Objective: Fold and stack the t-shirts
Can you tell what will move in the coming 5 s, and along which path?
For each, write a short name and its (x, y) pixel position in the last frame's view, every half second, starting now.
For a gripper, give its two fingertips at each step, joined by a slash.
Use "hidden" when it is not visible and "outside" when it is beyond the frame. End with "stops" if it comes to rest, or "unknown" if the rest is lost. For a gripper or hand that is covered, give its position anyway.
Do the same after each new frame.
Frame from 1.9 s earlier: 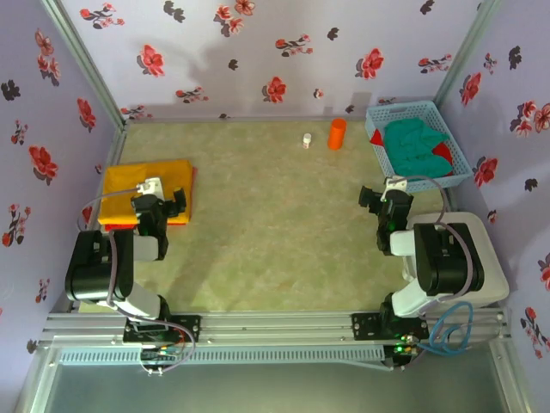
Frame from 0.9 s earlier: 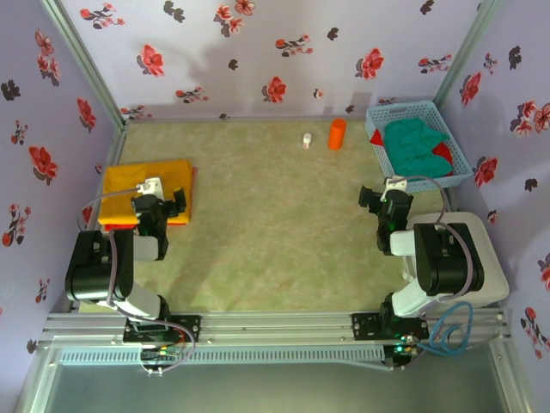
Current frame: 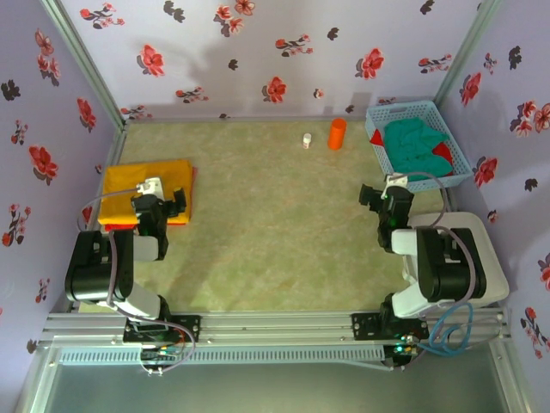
teal t-shirt: (414, 148) (414, 148) (414, 148) (414, 148) (414, 148) (415, 148) (418, 146) (397, 154) (330, 188) (281, 220) (281, 221)
robot's left gripper: (146, 194)/(175, 189) (149, 178)/(181, 175) (168, 177)/(197, 173) (185, 190)/(213, 188) (185, 195)/(213, 192) (184, 196)/(213, 194) (185, 196)/(213, 194) (192, 194)/(220, 190) (183, 195)/(212, 190) (180, 202)/(208, 195) (219, 203)/(234, 204)
robot's right gripper: (370, 186)/(399, 192) (386, 162)/(415, 176) (393, 152)/(418, 167) (407, 154)/(424, 170) (400, 161)/(412, 171) (409, 159)/(409, 159) (431, 133)/(431, 133) (406, 129)/(406, 129) (303, 195)/(303, 195) (239, 221)/(268, 214) (284, 194)/(311, 194)

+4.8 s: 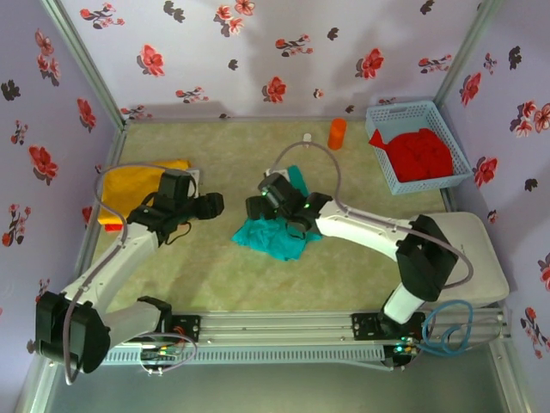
teal t-shirt: (281, 221) (281, 220) (282, 219) (282, 219) (282, 217) (283, 216) (284, 215) (278, 215) (273, 216) stops
robot's left gripper: (201, 202)/(219, 201) (248, 218)/(262, 221) (276, 249)/(293, 256) (286, 248)/(300, 258) (283, 244)/(283, 244) (277, 232)/(290, 242) (294, 254)/(302, 261) (291, 254)/(291, 254) (268, 214)/(268, 214) (223, 181)/(223, 181) (184, 165)/(184, 165)
robot's right gripper: (254, 204)/(284, 199) (312, 200)/(336, 205) (322, 207)/(349, 218) (324, 202)/(350, 216) (326, 202)/(349, 214) (319, 202)/(341, 214) (318, 201)/(341, 213) (319, 201)/(342, 213) (320, 200)/(338, 209) (315, 213)/(323, 217) (342, 191)/(342, 191)

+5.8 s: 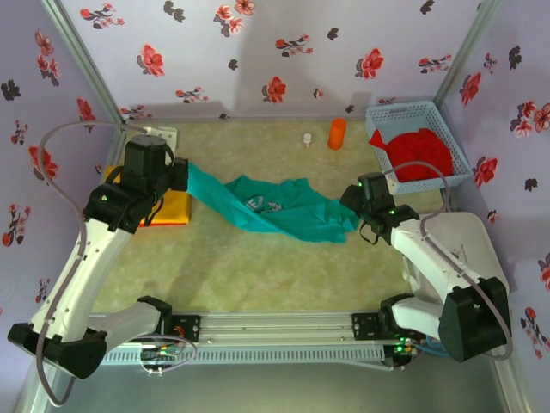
teal t-shirt: (276, 206) (278, 209) (278, 209) (274, 206) (269, 203) (264, 200) (262, 209) (284, 239) (285, 236) (284, 227) (285, 231)
robot's left gripper: (176, 160)/(176, 160) (177, 167)/(177, 167) (178, 165)/(178, 165) (175, 168)/(175, 168) (167, 159)/(167, 159) (149, 155)/(149, 155) (114, 132)/(114, 132) (179, 134)/(179, 134) (190, 154)/(190, 154) (185, 133)/(205, 129) (179, 174)/(199, 168)
robot's right gripper: (352, 196)/(373, 209) (340, 233)/(354, 242) (344, 241)/(349, 243) (342, 223)/(342, 223) (366, 198)/(366, 198) (390, 180)/(390, 180) (456, 175)/(456, 175) (404, 162)/(404, 162) (378, 174)/(378, 174) (364, 147)/(386, 157) (353, 167)/(380, 181)

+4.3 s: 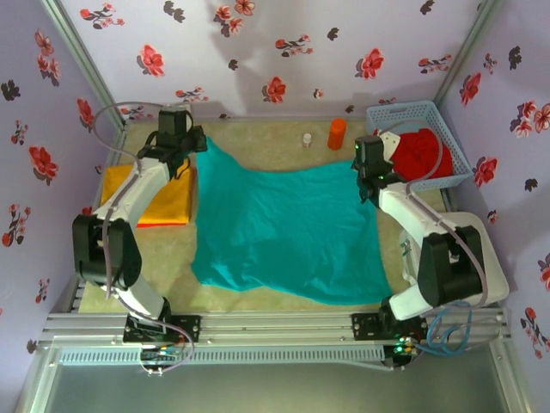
teal t-shirt: (284, 225) (285, 231) (285, 230) (285, 221) (286, 196) stops
robot's left gripper: (195, 134)/(197, 134) (181, 149)/(202, 144) (205, 217)/(224, 213) (225, 228)/(242, 225) (225, 189)/(240, 185) (218, 200)/(235, 197) (223, 247)/(236, 247) (234, 236)/(246, 236) (241, 226)/(245, 227) (239, 215)/(239, 215) (243, 210)/(257, 218)
robot's right gripper: (376, 157)/(376, 157) (359, 151)/(387, 164) (334, 207)/(361, 218) (323, 209)/(347, 219) (332, 187)/(354, 198) (328, 189)/(355, 199) (324, 202)/(351, 211) (324, 202)/(349, 210) (320, 201)/(345, 209) (322, 204)/(347, 213) (325, 206)/(350, 214)

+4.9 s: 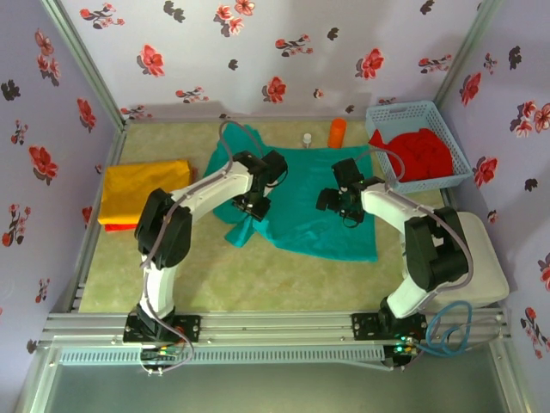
teal t-shirt: (288, 195) (288, 195) (287, 195) (285, 197) (275, 206) (269, 212) stops
robot's left gripper: (244, 209)/(255, 216) (212, 222)/(227, 223) (224, 237)/(234, 235) (223, 237)/(223, 237) (193, 268)/(193, 268) (171, 276)/(186, 272) (176, 283)/(191, 277) (180, 283)/(196, 277) (185, 280)/(199, 274) (192, 293)/(207, 288) (194, 297)/(207, 293)
robot's right gripper: (324, 206)/(349, 214) (326, 207)/(351, 215) (329, 204)/(354, 212) (348, 214)/(372, 224) (362, 236)/(384, 246) (362, 251)/(382, 261) (348, 264)/(367, 273) (352, 272)/(363, 278) (365, 261)/(365, 261) (368, 256)/(368, 256) (364, 256)/(371, 259)

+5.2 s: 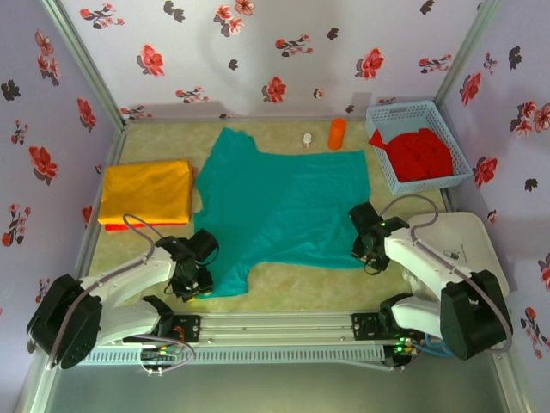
teal t-shirt: (272, 211) (272, 210) (273, 209) (272, 201) (267, 168) (275, 149) (271, 170) (275, 199) (282, 228) (284, 221) (286, 217)
robot's left gripper: (196, 297)/(205, 293) (200, 295)/(205, 293) (204, 293)/(204, 293) (205, 246)/(206, 246) (192, 146)/(192, 146) (166, 94)/(166, 94) (126, 107)/(126, 107) (149, 105)/(149, 105) (197, 151)/(197, 151) (210, 135)/(210, 135) (210, 164)/(210, 164)
robot's right gripper: (362, 255)/(373, 261) (361, 262)/(372, 268) (365, 264)/(366, 265) (367, 238)/(367, 238) (379, 169)/(379, 169) (403, 122)/(403, 122) (439, 119)/(439, 119) (431, 133)/(431, 133) (374, 170)/(374, 170) (368, 157)/(368, 157) (370, 171)/(370, 171)

